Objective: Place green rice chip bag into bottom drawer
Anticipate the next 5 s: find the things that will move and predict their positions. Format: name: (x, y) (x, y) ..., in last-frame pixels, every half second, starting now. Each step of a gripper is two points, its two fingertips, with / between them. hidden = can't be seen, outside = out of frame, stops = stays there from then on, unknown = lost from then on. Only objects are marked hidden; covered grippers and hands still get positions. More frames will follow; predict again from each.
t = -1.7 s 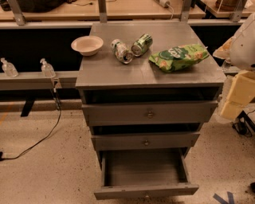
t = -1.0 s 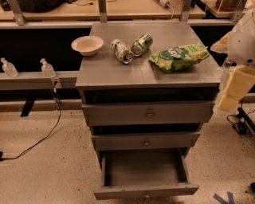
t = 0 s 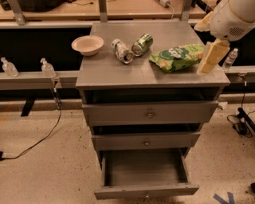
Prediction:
green rice chip bag: (179, 58) (179, 58) (179, 58) (179, 58) (179, 58) (179, 58) (179, 58) (178, 58) (174, 57) (178, 52) (183, 34)
robot gripper: (200, 73)/(195, 28) (203, 75)/(195, 23) (204, 76)/(195, 22) (209, 75)/(197, 19) (210, 72)/(194, 18) (203, 68)/(190, 20) (197, 70)/(186, 28) (192, 71)/(183, 37) (188, 65)/(179, 47) (193, 59)/(187, 41) (199, 42)/(194, 22)

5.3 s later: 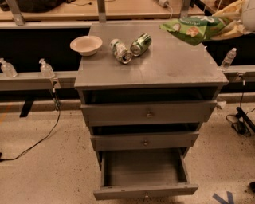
green rice chip bag: (196, 29) (206, 42) (202, 47) (204, 37) (194, 55) (190, 68) (181, 102) (170, 128) (169, 131) (166, 137) (160, 146)
robot gripper: (212, 39)/(210, 17) (222, 51)/(222, 29) (218, 56)/(220, 34) (218, 52)/(226, 28) (207, 71)/(217, 47) (203, 81)/(212, 60) (190, 114)/(199, 96) (178, 140)/(187, 124) (176, 142)/(184, 127) (172, 145)/(180, 131) (167, 153)/(172, 140)

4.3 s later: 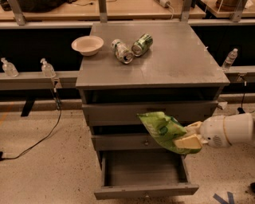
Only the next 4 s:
green rice chip bag: (168, 133) (162, 143) (156, 152) (152, 160) (149, 166) (147, 171) (146, 171) (147, 171) (147, 167)
robot gripper: (174, 143)/(182, 128) (169, 150)/(175, 137) (164, 158)/(167, 145) (159, 165)/(161, 153) (156, 170)/(158, 159) (153, 176)/(155, 165) (151, 176)/(153, 165) (151, 176)/(154, 166) (152, 172)/(155, 163)

